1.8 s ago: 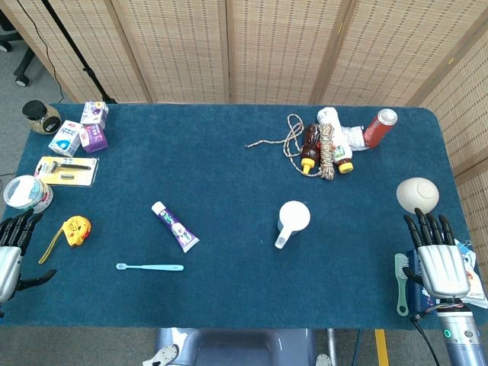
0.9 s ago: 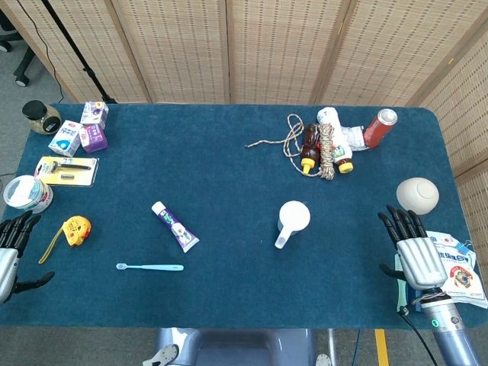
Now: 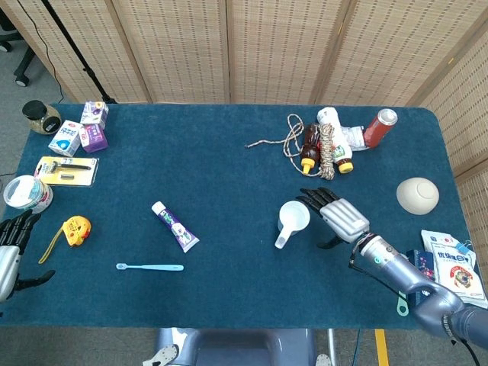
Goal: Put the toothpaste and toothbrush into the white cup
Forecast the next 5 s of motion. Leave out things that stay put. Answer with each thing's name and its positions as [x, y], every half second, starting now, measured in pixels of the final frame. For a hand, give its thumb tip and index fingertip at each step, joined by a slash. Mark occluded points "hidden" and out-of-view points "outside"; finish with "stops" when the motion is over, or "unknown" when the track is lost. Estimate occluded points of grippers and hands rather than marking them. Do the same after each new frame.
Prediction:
white cup with handle: [293, 220] [292, 221] [276, 221] [251, 220] [218, 220] [213, 222] stops
left robot hand: [55, 271]/[41, 214] [47, 273]/[29, 216] [45, 275]/[27, 217] [45, 275]/[27, 217] [44, 276]/[27, 217] [44, 276]/[27, 218] [44, 277]/[27, 218] [45, 277]/[28, 219] [51, 264]/[38, 206] [79, 248]/[79, 192] [126, 233]/[142, 185]
right robot hand: [318, 246]/[296, 197] [308, 244]/[284, 201] [287, 237]/[266, 201] [259, 233]/[241, 202] [225, 234]/[209, 202] [220, 235]/[203, 204] [220, 230]/[201, 199] [229, 227]/[208, 193] [314, 232]/[303, 184] [373, 251]/[372, 198] [386, 267]/[388, 215]

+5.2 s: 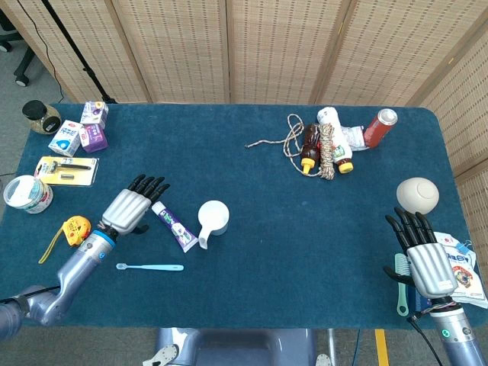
purple toothpaste tube: [175, 227] [175, 227] [176, 228] [168, 225] [148, 213] [161, 204] [192, 202] [211, 206] [220, 211] [224, 217] [219, 211]
left robot hand: [148, 226]/[169, 185] [161, 226]/[180, 198] [167, 227]/[183, 208] [160, 225]/[173, 208] [142, 217]/[145, 201] [159, 212]/[159, 195] [193, 212]/[194, 193] [214, 217]/[212, 196] [223, 220]/[220, 201] [222, 225]/[220, 208] [223, 220]/[226, 199]
right robot hand: [384, 268]/[386, 217] [382, 267]/[384, 216] [381, 267]/[383, 216] [378, 270]/[379, 218] [373, 273]/[373, 221] stops

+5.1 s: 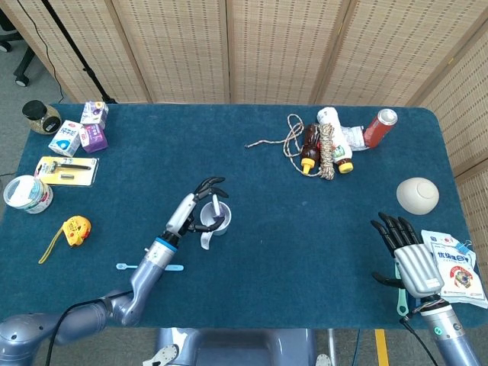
left robot hand: [223, 219]/[228, 196] [212, 216]/[213, 179] [152, 222]/[158, 187] [134, 254]/[140, 228] [141, 267]/[147, 247] [155, 273]/[160, 255] [159, 274]/[163, 259] [162, 273]/[165, 262] [164, 271]/[167, 262] [164, 271]/[166, 262] [159, 266]/[162, 258]

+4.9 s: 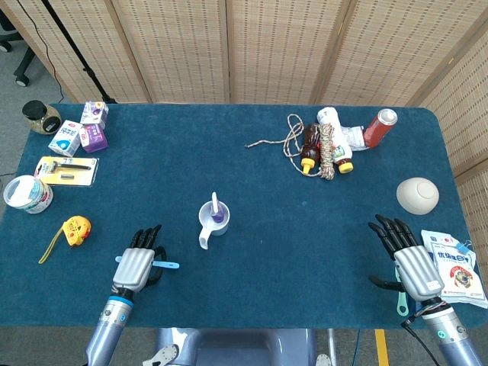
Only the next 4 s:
light blue toothbrush: [148, 262] [135, 251] [134, 243] [156, 223] [189, 222] [204, 222] [212, 220] [217, 226] [223, 218]
left robot hand: [161, 268]/[164, 260] [150, 257]/[153, 249] [146, 251]/[148, 243] [154, 232]/[157, 221] [187, 229]/[190, 219] [201, 229]/[204, 219] [209, 224]/[211, 215] [199, 225]/[191, 178] [92, 235]/[82, 190]

